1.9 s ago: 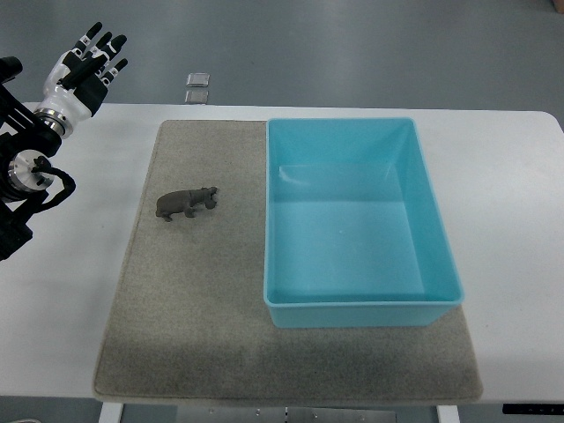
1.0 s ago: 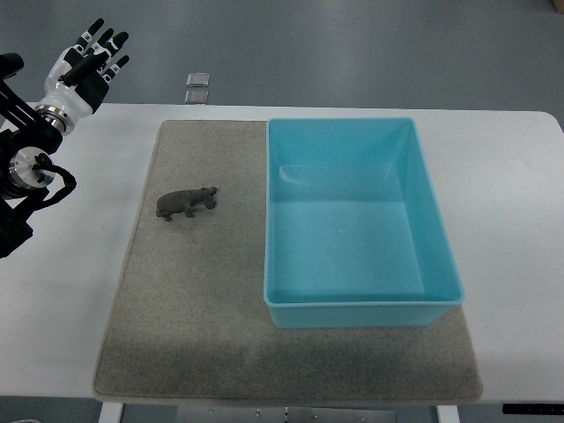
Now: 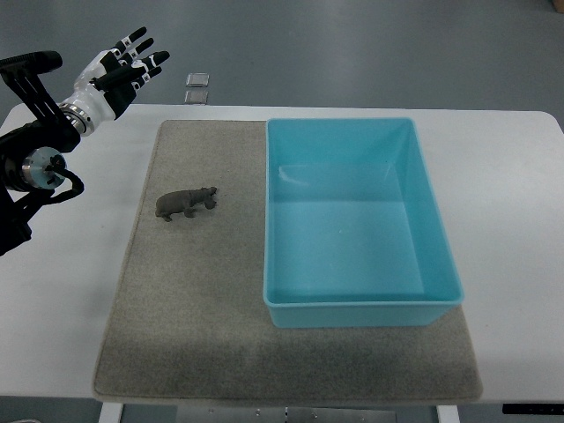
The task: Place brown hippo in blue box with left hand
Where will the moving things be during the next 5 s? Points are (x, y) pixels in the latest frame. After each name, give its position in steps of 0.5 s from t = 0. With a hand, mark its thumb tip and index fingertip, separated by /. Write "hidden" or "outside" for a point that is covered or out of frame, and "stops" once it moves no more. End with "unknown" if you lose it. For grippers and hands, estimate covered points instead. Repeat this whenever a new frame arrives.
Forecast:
brown toy hippo: (186, 202) (186, 202) (186, 202) (186, 202) (186, 202) (186, 202) (185, 202) (181, 204) (190, 190) (208, 162) (254, 148)
black and white robot hand: (167, 54)/(144, 29) (184, 107)/(178, 60) (189, 152)/(203, 93) (179, 188)/(211, 133) (172, 214)/(213, 165) (172, 218)/(213, 172) (175, 220)/(213, 183) (181, 217)/(210, 192) (190, 200)/(211, 181) (206, 172)/(227, 151) (251, 159)/(275, 136)

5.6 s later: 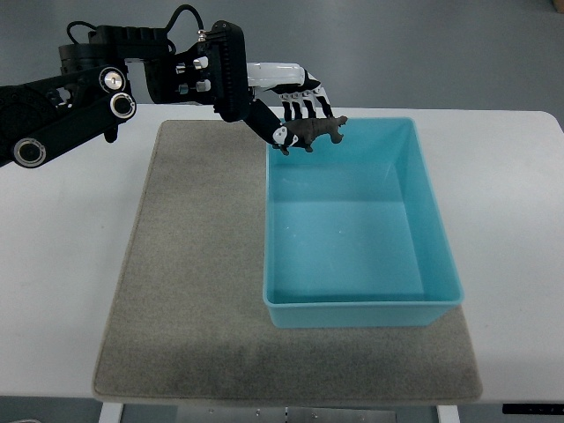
brown toy hippo: (309, 132) (334, 171) (346, 206) (345, 230) stops
black and white robot hand: (303, 143)/(331, 118) (328, 181)/(355, 157) (336, 208)/(369, 182) (328, 202)/(364, 160) (307, 155)/(336, 100) (270, 95)/(276, 34) (222, 36)/(199, 2) (200, 12)/(170, 0) (196, 7)/(172, 0) (202, 14)/(188, 4) (197, 18)/(184, 7)

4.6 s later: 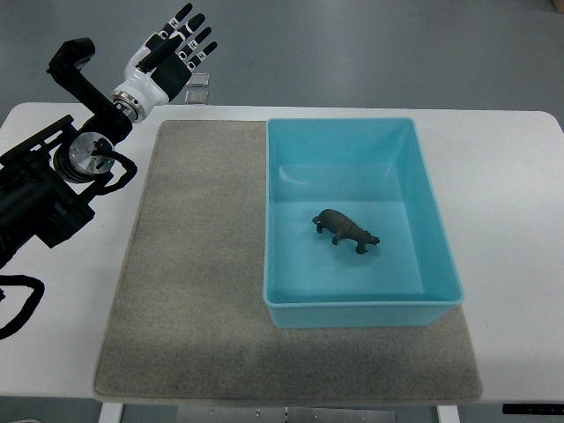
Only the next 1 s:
black and white robot hand: (204, 16)/(191, 4) (195, 18)/(182, 8) (189, 19)/(174, 11)

